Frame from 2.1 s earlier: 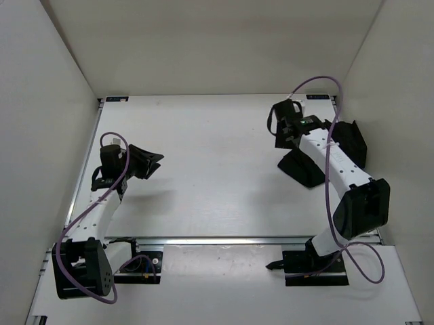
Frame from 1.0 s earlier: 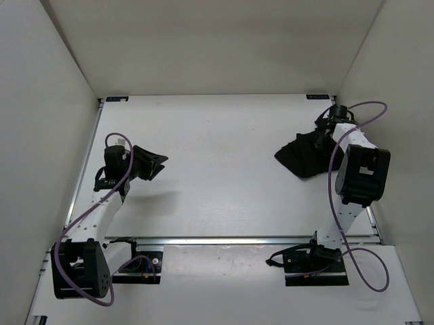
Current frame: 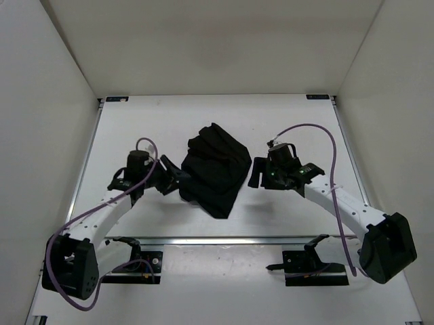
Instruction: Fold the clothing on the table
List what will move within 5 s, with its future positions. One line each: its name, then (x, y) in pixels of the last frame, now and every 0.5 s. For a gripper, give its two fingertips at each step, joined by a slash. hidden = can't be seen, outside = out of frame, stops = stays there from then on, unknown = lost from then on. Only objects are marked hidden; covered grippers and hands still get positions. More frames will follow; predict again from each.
black pleated skirt: (215, 169) (211, 157) (206, 146) (212, 147) (229, 163) (230, 165) (230, 165) (228, 153) (224, 144) (217, 116) (222, 160)
robot's left gripper: (181, 184)/(190, 174) (179, 193)/(190, 182) (187, 172)/(187, 172) (174, 108)/(174, 108) (172, 214)/(180, 207) (181, 208)/(191, 202) (195, 201)/(197, 200) (188, 120)/(188, 120) (176, 105)/(176, 105) (173, 71)/(173, 71) (178, 189)/(183, 184)
robot's right gripper: (249, 185)/(263, 186) (222, 178)/(234, 174) (230, 179)/(230, 179) (254, 113)/(254, 113) (278, 195)/(290, 197) (276, 198)/(287, 200) (276, 203)/(276, 203) (281, 135)/(281, 135) (284, 120)/(284, 120) (269, 83)/(269, 83) (268, 179)/(271, 180)

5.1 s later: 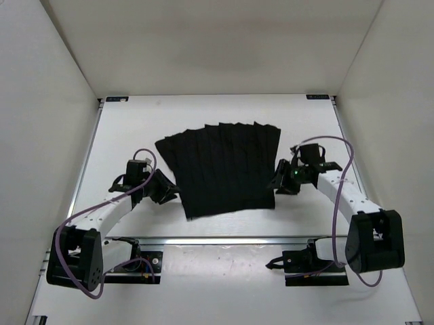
black pleated skirt: (223, 168) (223, 176) (223, 175) (224, 168) (223, 159) (222, 154) (226, 155) (232, 158) (231, 161) (225, 162) (218, 164)
robot's left gripper: (176, 196)/(182, 189) (179, 211)/(189, 205) (189, 217)/(189, 217) (185, 213)/(185, 213) (182, 149)/(187, 144) (176, 168)/(181, 160) (183, 171)/(183, 171) (203, 183)/(203, 183) (205, 183)/(205, 183) (197, 186)/(200, 183) (165, 151)/(167, 147)
robot's right gripper: (267, 188)/(275, 191) (269, 208)/(280, 210) (274, 214)/(274, 214) (271, 217)/(271, 217) (274, 140)/(277, 142) (274, 159)/(286, 164) (271, 163)/(272, 164) (298, 170)/(298, 170) (221, 157)/(221, 157) (205, 176)/(205, 176) (204, 179)/(209, 176)

